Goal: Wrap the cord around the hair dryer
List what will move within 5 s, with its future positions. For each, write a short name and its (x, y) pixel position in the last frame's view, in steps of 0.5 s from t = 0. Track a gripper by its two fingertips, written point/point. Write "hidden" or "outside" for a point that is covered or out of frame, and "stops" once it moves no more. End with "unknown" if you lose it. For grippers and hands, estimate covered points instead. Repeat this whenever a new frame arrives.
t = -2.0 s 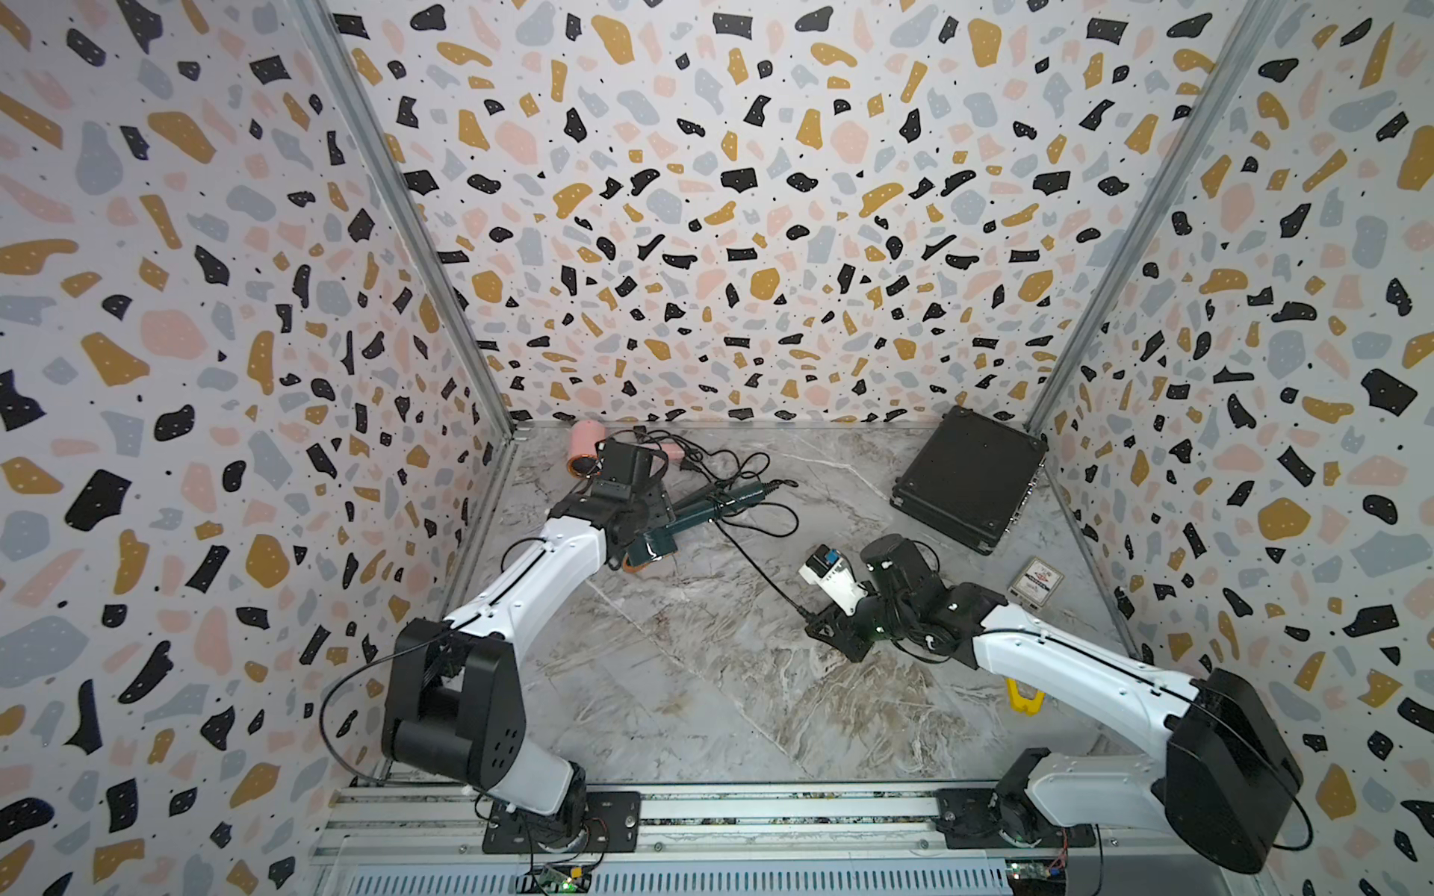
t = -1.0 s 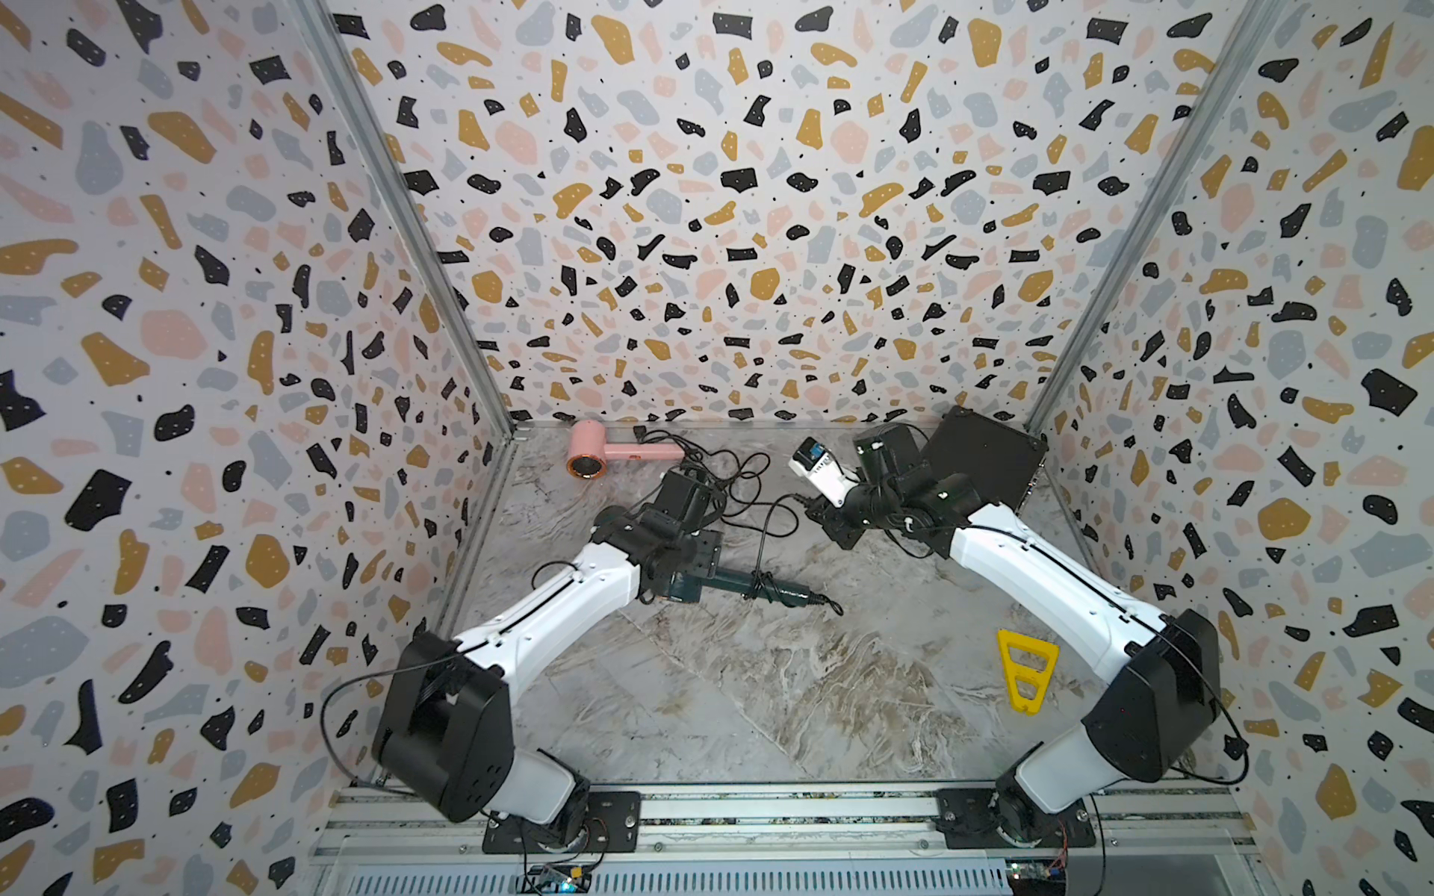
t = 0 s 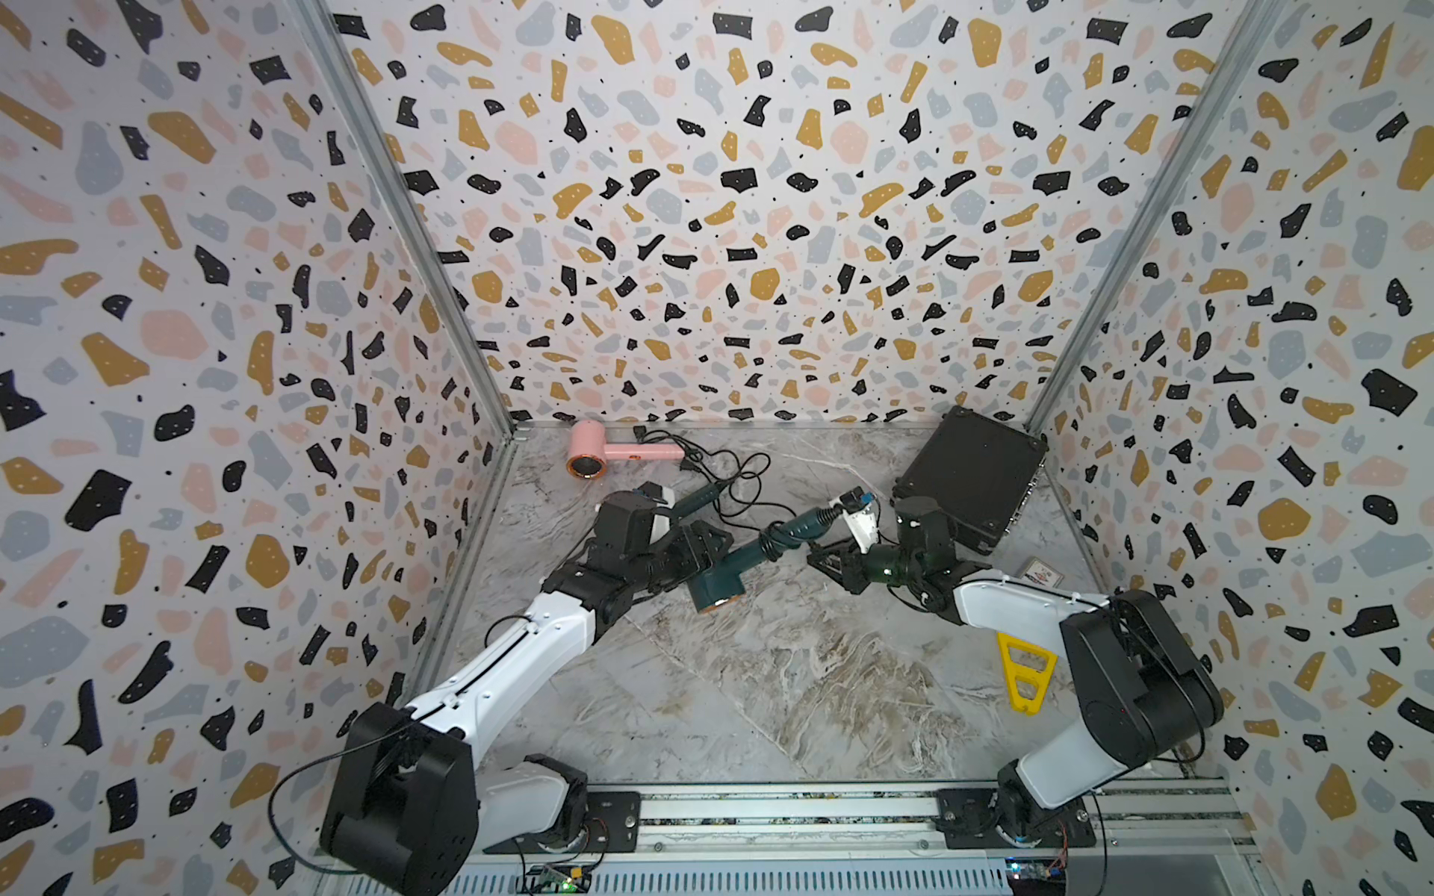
dark green hair dryer: (753, 558) (726, 558) (709, 575) (710, 578) (739, 614) (762, 632) (762, 634) (764, 636) (762, 647) (753, 645) (759, 626)
black power cord: (795, 533) (789, 535) (775, 553) (766, 573) (793, 636) (822, 656) (824, 656) (827, 659) (827, 670) (822, 663) (828, 636)
left gripper: (695, 576)/(726, 551) (677, 587)/(701, 562) (663, 594)/(690, 576) (663, 587)/(697, 576) (686, 607)/(719, 591) (717, 614)/(751, 596) (719, 614)/(754, 598) (721, 616)/(757, 603) (721, 625)/(757, 616) (706, 625)/(744, 614) (712, 606)/(750, 600)
right gripper: (807, 562)/(813, 551) (795, 582)/(802, 571) (795, 595)/(802, 584) (793, 612)/(800, 600) (813, 643)/(820, 632) (822, 643)/(827, 632) (817, 641)/(821, 630) (816, 641)/(820, 629) (809, 641)/(813, 629) (800, 643)/(804, 632) (814, 621)/(820, 613)

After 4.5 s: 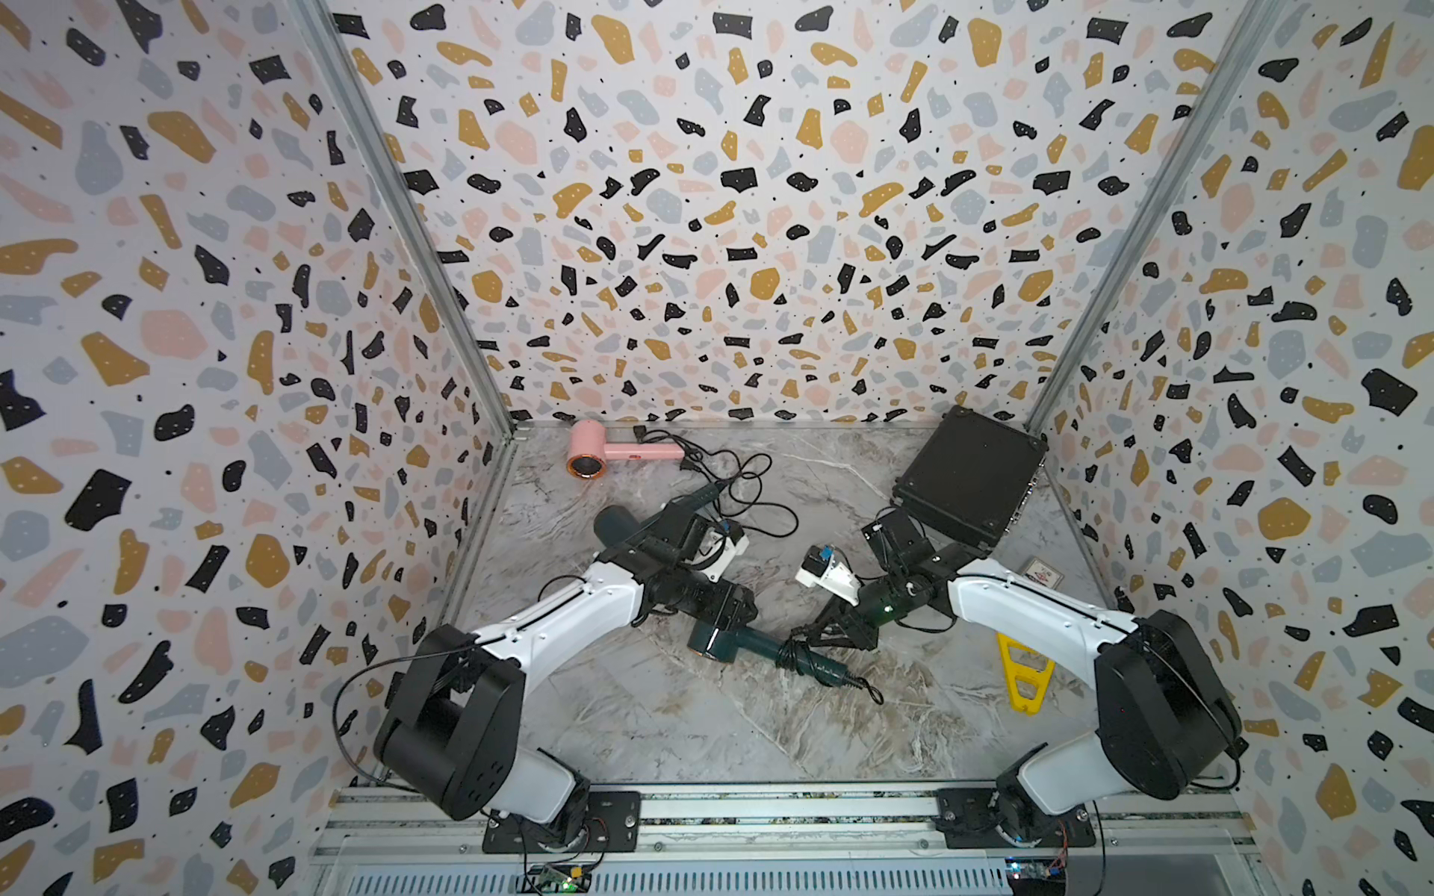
dark green hair dryer: (753, 645) (759, 626) (766, 606) (795, 573) (849, 551) (869, 553) stops
black power cord: (822, 663) (828, 636) (833, 609) (858, 573) (912, 560) (932, 562) stops
left gripper: (706, 625)/(744, 614) (712, 606)/(750, 600) (719, 588)/(755, 586) (748, 556)/(786, 553) (802, 533)/(840, 526) (822, 544)/(863, 535) stops
right gripper: (800, 643)/(804, 632) (814, 621)/(820, 613) (828, 600)/(836, 594) (856, 564)/(865, 560) (905, 544)/(916, 544) (912, 542)/(923, 542) (910, 537)/(927, 539) (908, 534)/(934, 538) stops

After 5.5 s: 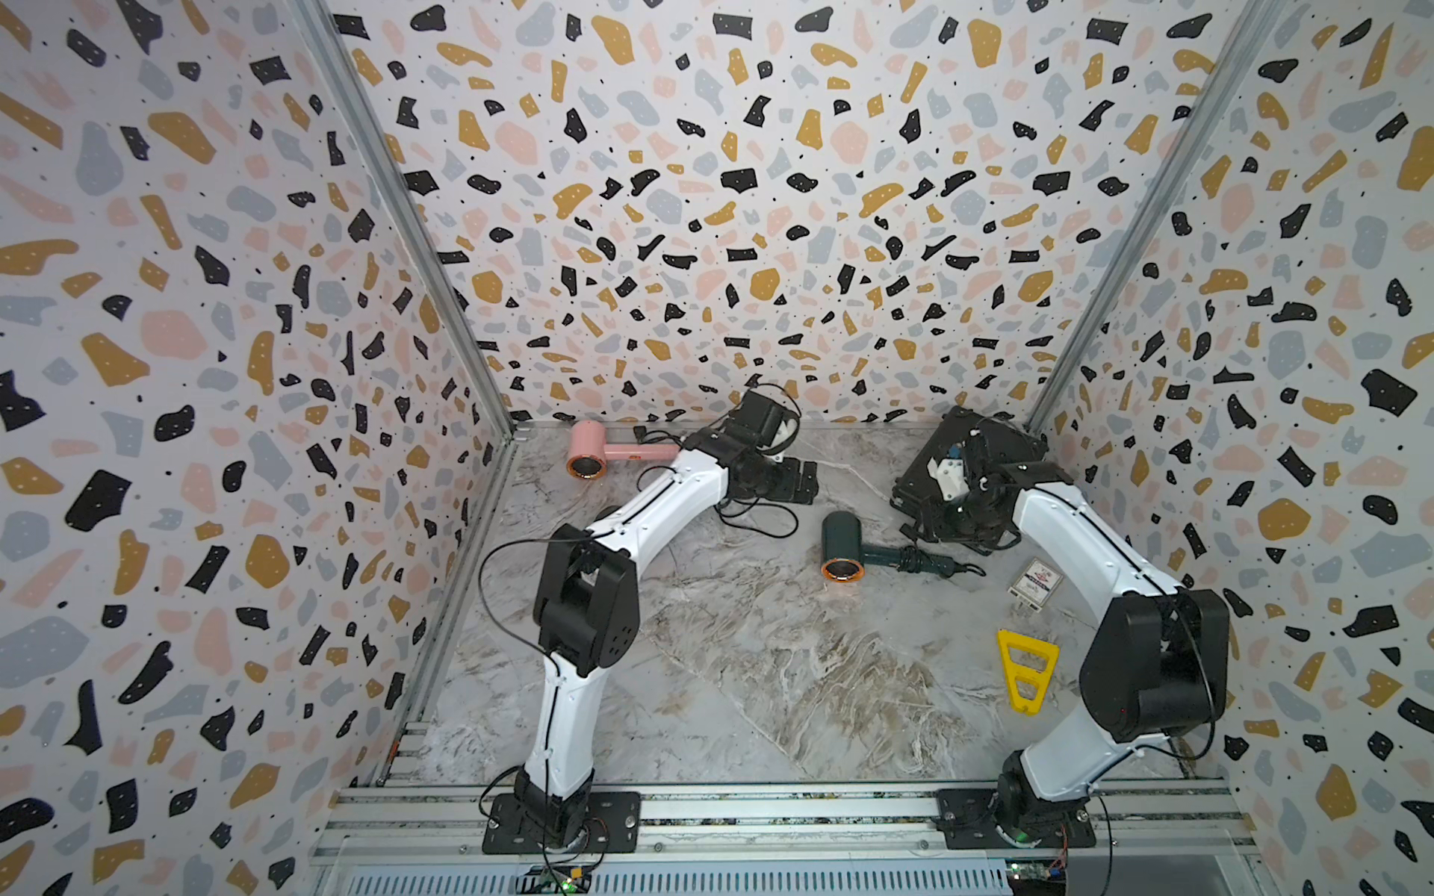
dark green hair dryer: hidden (648, 526) (648, 527) (652, 530) (654, 538) (654, 541) (652, 538) (650, 516) (660, 507) stops
black power cord: (751, 500) (751, 500) (751, 500) (751, 506) (751, 517) (751, 527) (750, 531) (750, 537) (755, 549) (751, 537) (758, 535)
left gripper: (811, 497)/(816, 468) (652, 479)/(648, 455) (614, 523)/(646, 508) (604, 545)/(640, 523) (600, 549)/(638, 529) (598, 552)/(636, 532) (595, 545)/(634, 527) (594, 511)/(632, 494) (608, 497)/(642, 473) (611, 491)/(647, 465) (614, 491)/(649, 464)
right gripper: (914, 531)/(939, 535) (883, 585)/(878, 562) (879, 593)/(874, 571) (874, 602)/(868, 580) (876, 610)/(872, 588) (878, 613)/(873, 591) (872, 603)/(867, 581) (854, 583)/(842, 559) (836, 588)/(813, 562) (834, 607)/(803, 580) (793, 588)/(777, 551)

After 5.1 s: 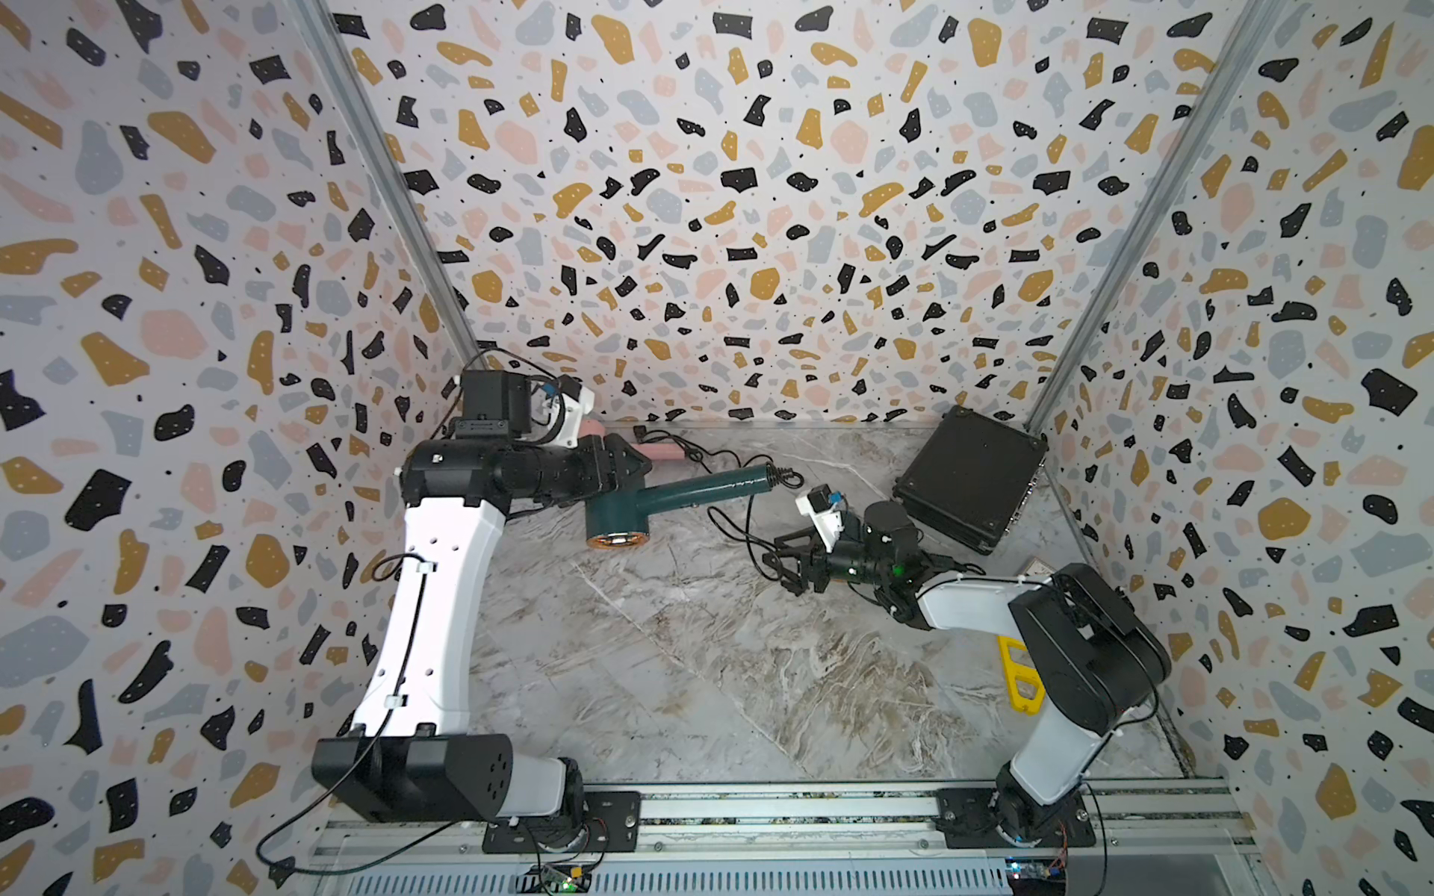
dark green hair dryer: (663, 502) (630, 493) (537, 489) (527, 500) (562, 502) (625, 527) (671, 531) (679, 531) (666, 532) (641, 533) (646, 543)
black power cord: (760, 535) (776, 520) (805, 488) (824, 512) (833, 542) (859, 567) (856, 579) (854, 584) (865, 571) (890, 547) (898, 565)
left gripper: (614, 491)/(650, 464) (578, 495)/(611, 466) (483, 522)/(509, 487) (472, 531)/(498, 501) (500, 514)/(535, 491) (563, 507)/(605, 495) (617, 506)/(658, 489) (627, 506)/(667, 488) (611, 512)/(652, 495) (578, 524)/(621, 508) (585, 532)/(627, 519)
right gripper: (786, 585)/(773, 547) (827, 560)/(826, 546) (949, 575)/(953, 563) (1001, 601)/(1007, 590) (993, 588)/(1000, 577) (967, 568)/(972, 557) (851, 560)/(851, 547) (794, 554)/(794, 534) (813, 544)/(814, 529) (866, 536)/(868, 523) (873, 555)/(876, 542)

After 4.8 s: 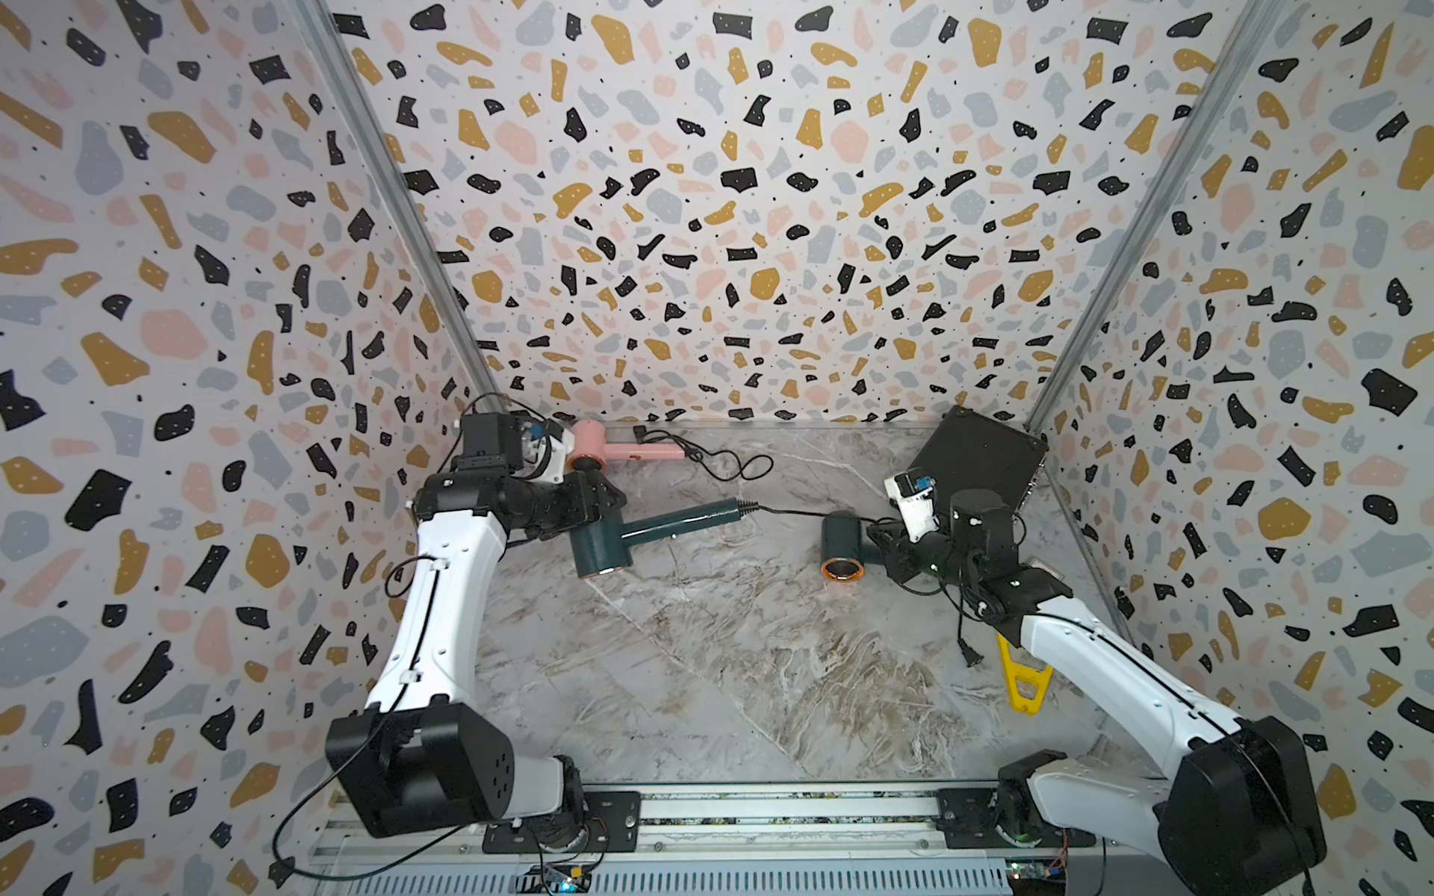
dark green hair dryer: (641, 533) (656, 562) (674, 591) (677, 599) (678, 603) (680, 607) (681, 611) (700, 604) (746, 594) (764, 569) (760, 527)
black power cord: (896, 553) (901, 587) (896, 607) (896, 611) (896, 608) (896, 607) (896, 607) (899, 600) (908, 596) (904, 593) (859, 588)
left gripper: (578, 524)/(621, 508) (598, 547)/(641, 540) (621, 571)/(663, 567) (625, 581)/(668, 577) (627, 587)/(669, 582) (626, 596)/(670, 590) (626, 600)/(670, 595) (646, 584)/(689, 581) (698, 573)/(741, 563) (713, 555)/(757, 537) (702, 516)/(746, 493)
right gripper: (872, 547)/(874, 533) (876, 571)/(881, 560) (874, 598)/(878, 587) (875, 602)/(879, 591) (881, 601)/(885, 590) (883, 599)/(887, 588) (881, 598)/(886, 587) (852, 579)/(856, 568) (818, 572)/(822, 559) (827, 570)/(831, 557) (835, 597)/(837, 584)

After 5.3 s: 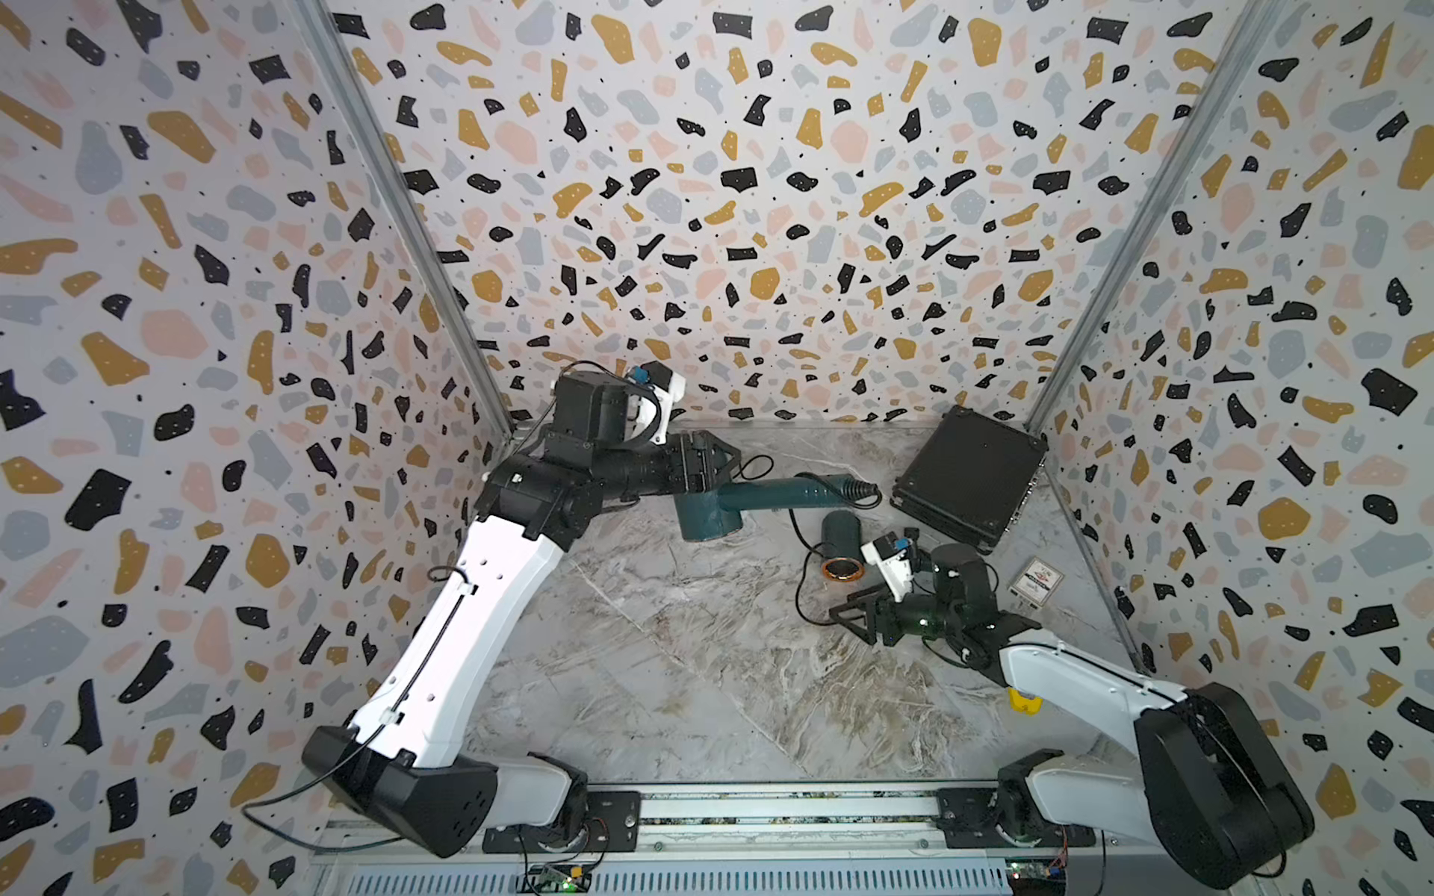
dark green hair dryer: (757, 500) (753, 484) (748, 468) (744, 461) (690, 506) (727, 570) (734, 541) (735, 495) (682, 498) (678, 518) (688, 535)
black power cord: (822, 585) (815, 563) (807, 535) (804, 526) (791, 551) (848, 570) (860, 583) (869, 596) (851, 590) (842, 582) (836, 569)
left gripper: (695, 488)/(737, 464) (692, 475)/(734, 448) (686, 461)/(728, 435) (677, 457)/(719, 432) (639, 506)/(674, 495) (675, 544)/(719, 538) (681, 530)/(720, 513) (679, 508)/(710, 479) (628, 526)/(657, 502) (626, 537)/(659, 521) (639, 542)/(674, 531)
right gripper: (834, 623)/(834, 609) (808, 615)/(810, 604) (791, 609)/(795, 598) (802, 614)/(807, 603) (825, 605)/(831, 594) (828, 546)/(834, 535) (833, 556)/(840, 544) (838, 571)/(845, 560) (837, 594)/(844, 582) (826, 574)/(833, 563) (811, 540)/(818, 529)

